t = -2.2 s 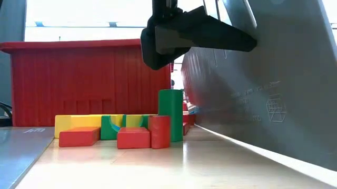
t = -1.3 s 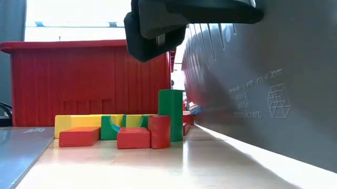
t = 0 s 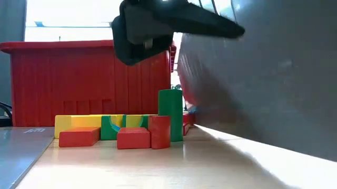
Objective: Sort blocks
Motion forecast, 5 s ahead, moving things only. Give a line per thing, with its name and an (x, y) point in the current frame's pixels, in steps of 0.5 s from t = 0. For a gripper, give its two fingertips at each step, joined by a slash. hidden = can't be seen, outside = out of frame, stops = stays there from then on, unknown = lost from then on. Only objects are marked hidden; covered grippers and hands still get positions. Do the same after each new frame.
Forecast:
gray slatted mat: (257, 74) (257, 75) (279, 131) (287, 133) (287, 133) (287, 133) (288, 133) stops
left gripper: (243, 32)/(263, 0) (240, 35)/(261, 0) (237, 41)/(258, 0) (236, 44)/(258, 0) (236, 44)/(258, 0) (235, 44)/(258, 0) (231, 49)/(255, 0) (227, 53)/(251, 0) (223, 58)/(247, 0) (220, 60)/(246, 0) (218, 63)/(244, 0)

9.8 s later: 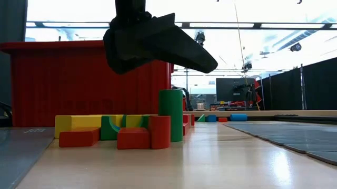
left gripper: (215, 67)/(242, 0) (215, 67)/(242, 0) (215, 67)/(242, 0) (215, 67)/(242, 0) (215, 67)/(242, 0) (215, 67)/(242, 0) (215, 67)/(242, 0) (215, 67)/(242, 0) (214, 71)/(243, 0) (222, 88)/(253, 45) (233, 90)/(244, 81)

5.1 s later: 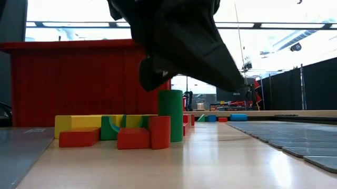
gray slatted mat: (290, 136) (290, 136) (290, 136) (291, 143) (291, 146) (291, 146) (291, 146) (291, 146) (291, 146) (289, 147) (285, 147)
green cylinder: (171, 115) (188, 117) (197, 116) (197, 116) (197, 116) (205, 116) (214, 116) (220, 115) (221, 115) (219, 115) (216, 115)
red cylinder: (160, 132) (160, 132) (160, 132) (160, 132) (160, 132) (161, 132) (162, 133) (166, 132) (169, 131) stops
red rectangular block: (79, 137) (79, 137) (79, 137) (79, 137) (79, 137) (77, 138) (73, 138) stops
green curved block: (110, 129) (110, 129) (110, 129) (110, 129) (110, 129) (107, 129) (104, 129) stops
left gripper: (235, 90)/(241, 87) (224, 126)/(234, 138) (237, 126)/(250, 132) (237, 126)/(250, 132) (233, 127)/(243, 134) (234, 132)/(245, 139) (238, 137)/(248, 145) (240, 146)/(245, 151) (239, 151)/(242, 153) stops

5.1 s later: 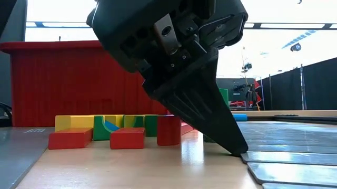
gray slatted mat: (284, 148) (284, 148) (284, 148) (282, 148) (272, 151) (266, 152) (265, 151) (269, 139) (272, 127) (277, 150) (277, 150)
green cylinder: (216, 115) (215, 115) (215, 115) (214, 115) (211, 117) (209, 122) (209, 127) (215, 120) (221, 113) (221, 123) (213, 121)
red cylinder: (169, 130) (169, 130) (169, 130) (169, 130) (169, 130) (169, 130) (168, 130) (164, 130) (161, 130) stops
left gripper: (238, 151)/(241, 153) (247, 150)/(252, 151) (254, 149)/(260, 149) (252, 149)/(257, 149) (249, 150)/(254, 150) (251, 150)/(256, 150) (256, 148)/(262, 147) (260, 135)/(269, 134) (264, 122)/(276, 120) (266, 111)/(280, 112) (217, 137)/(220, 138)
right gripper: outside outside outside outside outside outside (307, 111)/(314, 115) (317, 114)/(323, 119) (327, 116)/(333, 123) (336, 136)/(336, 139) (336, 136)/(336, 139)

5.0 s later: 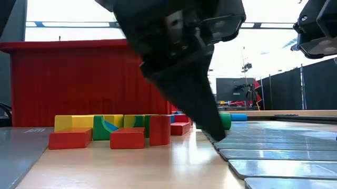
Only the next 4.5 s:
gray slatted mat: (277, 150) (277, 150) (279, 150) (282, 149) (283, 148) (284, 147) (285, 147) (284, 147) (274, 150) (274, 150)
left gripper: (217, 137)/(220, 138) (201, 151)/(207, 152) (224, 150)/(242, 154) (246, 149)/(277, 149) (257, 151)/(282, 152) (266, 154)/(284, 154) (275, 158)/(286, 156) (291, 143)/(296, 139) (334, 57)/(336, 46) (216, 142)/(219, 143)

